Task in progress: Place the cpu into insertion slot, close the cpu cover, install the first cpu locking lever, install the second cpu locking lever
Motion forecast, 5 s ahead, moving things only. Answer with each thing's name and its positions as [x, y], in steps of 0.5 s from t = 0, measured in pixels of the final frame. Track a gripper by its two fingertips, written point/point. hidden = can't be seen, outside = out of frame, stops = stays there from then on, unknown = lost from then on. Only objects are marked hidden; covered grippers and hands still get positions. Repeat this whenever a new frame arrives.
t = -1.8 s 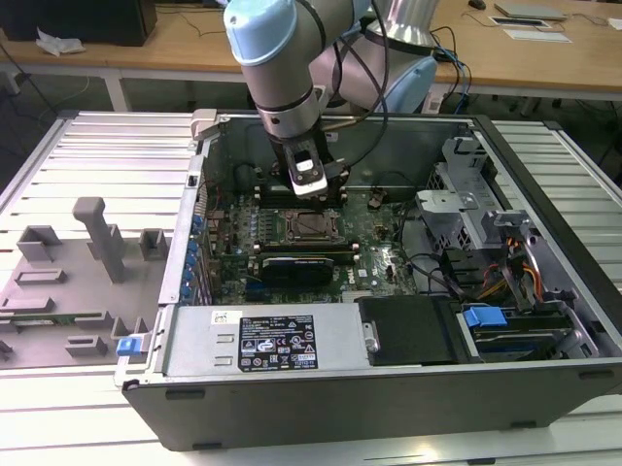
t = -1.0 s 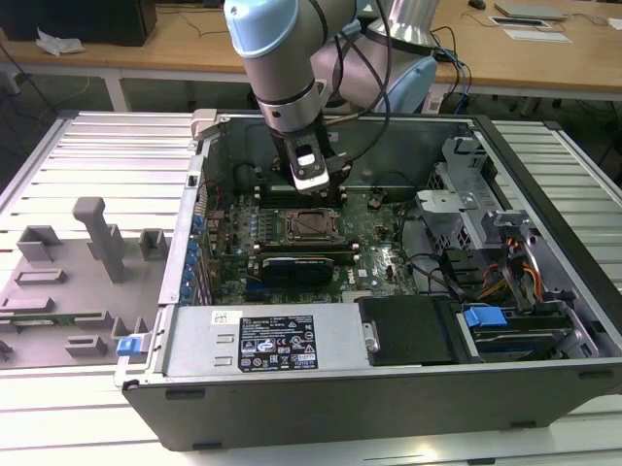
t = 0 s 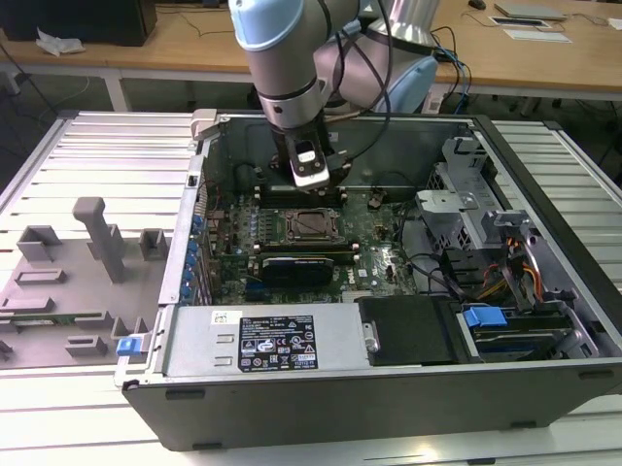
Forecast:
gripper: [321, 203]/[320, 203] [314, 204]/[314, 204] [314, 205]/[314, 204] [313, 208]/[313, 208] [313, 207]/[313, 207] [312, 206]/[312, 206] [308, 208]/[308, 208] [307, 207]/[307, 207] [310, 208]/[310, 208] stops

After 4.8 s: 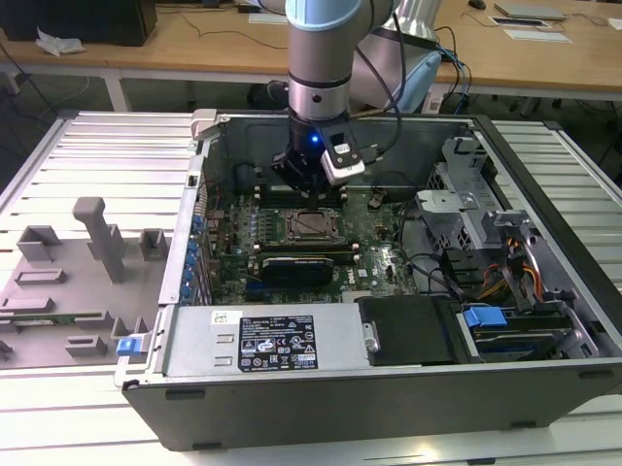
gripper: [314, 208]/[314, 208] [315, 213]/[314, 213] [316, 221]/[315, 221] [316, 225]/[316, 225] [316, 222]/[316, 222] [317, 214]/[317, 214] [317, 213]/[317, 213] [317, 213]/[317, 213] [317, 213]/[317, 213] [317, 213]/[317, 213] [318, 219]/[318, 219]

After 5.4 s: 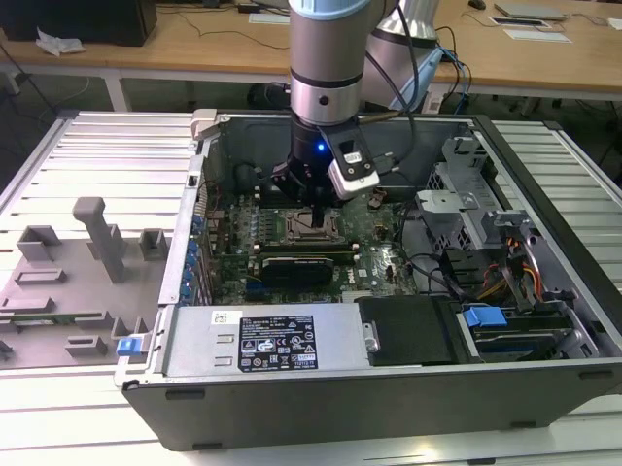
gripper: [319, 223]/[318, 223] [318, 226]/[317, 226] [313, 228]/[313, 228] [312, 229]/[312, 229] [310, 228]/[309, 228] [306, 228]/[306, 228] [305, 231]/[305, 231] [302, 233]/[302, 233] [300, 235]/[300, 235] [295, 235]/[294, 235] [292, 238]/[292, 238]

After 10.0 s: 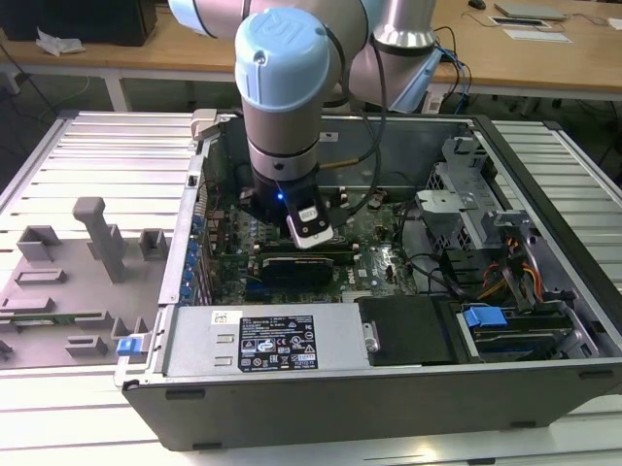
gripper: [288, 235]/[288, 235] [289, 230]/[288, 230] [293, 233]/[293, 233] [306, 233]/[306, 233] [312, 234]/[312, 234] [313, 230]/[312, 230] [313, 224]/[313, 224] [315, 222]/[314, 222] [314, 217]/[314, 217] stops

